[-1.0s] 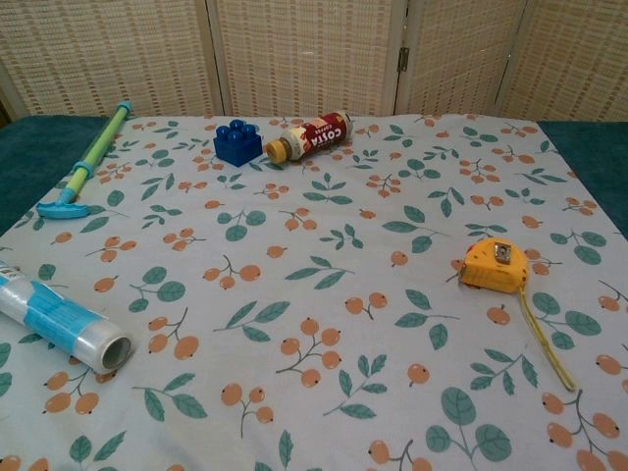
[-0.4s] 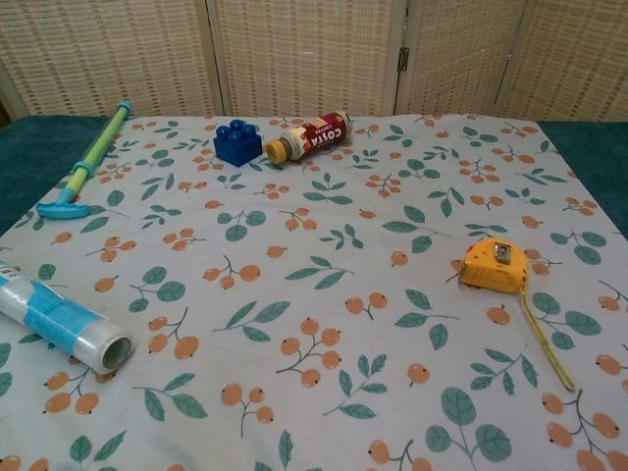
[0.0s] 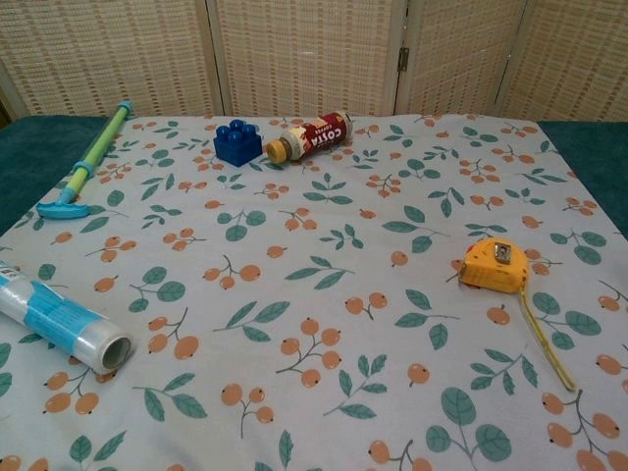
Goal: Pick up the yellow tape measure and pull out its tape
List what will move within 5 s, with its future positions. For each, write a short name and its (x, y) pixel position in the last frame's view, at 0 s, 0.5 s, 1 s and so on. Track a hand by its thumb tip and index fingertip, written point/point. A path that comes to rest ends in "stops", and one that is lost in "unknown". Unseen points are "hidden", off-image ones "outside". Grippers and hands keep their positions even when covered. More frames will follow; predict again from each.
yellow tape measure: (495, 266) (495, 266) (495, 266) (495, 265) (468, 246) (353, 194) (280, 177) (268, 179) (266, 183) (272, 188) (277, 192)
left robot hand: outside outside outside outside outside (93, 154)/(117, 52) (196, 161)/(226, 44) (235, 170)/(267, 53) (252, 176)/(282, 62) (250, 173)/(278, 76) (246, 166)/(267, 106)
right robot hand: outside (529, 286)/(496, 206) (505, 287)/(475, 212) (501, 288)/(475, 239) (473, 270)/(451, 221) (355, 220)/(343, 164) (280, 204)/(269, 144) (266, 208)/(258, 146) (264, 212)/(257, 149) (270, 218)/(262, 155) (276, 221)/(268, 158)

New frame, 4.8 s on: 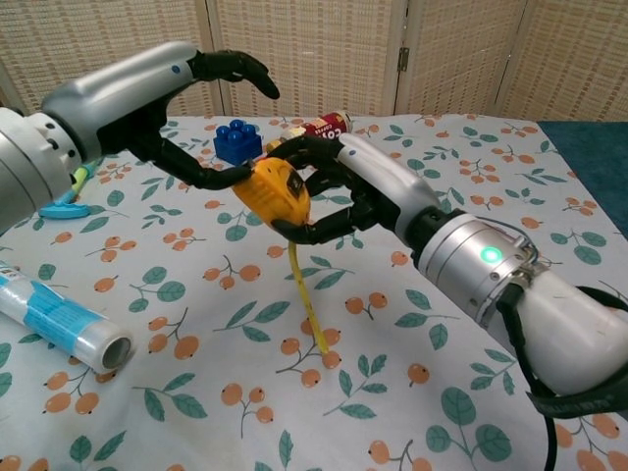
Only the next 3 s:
yellow tape measure: (276, 194) (280, 189) (281, 186) (280, 183) (317, 184) (366, 189) (444, 203)
left robot hand: (249, 171)/(276, 96) (242, 160)/(254, 122) (243, 148)/(247, 136) (240, 146)/(243, 136) (197, 137)/(199, 128) (148, 128)/(150, 119) (92, 122)/(93, 114)
right robot hand: (274, 224)/(266, 160) (279, 218)/(272, 156) (280, 214)/(272, 154) (278, 210)/(272, 151) (318, 211)/(309, 153) (370, 215)/(357, 159) (450, 230)/(432, 174)

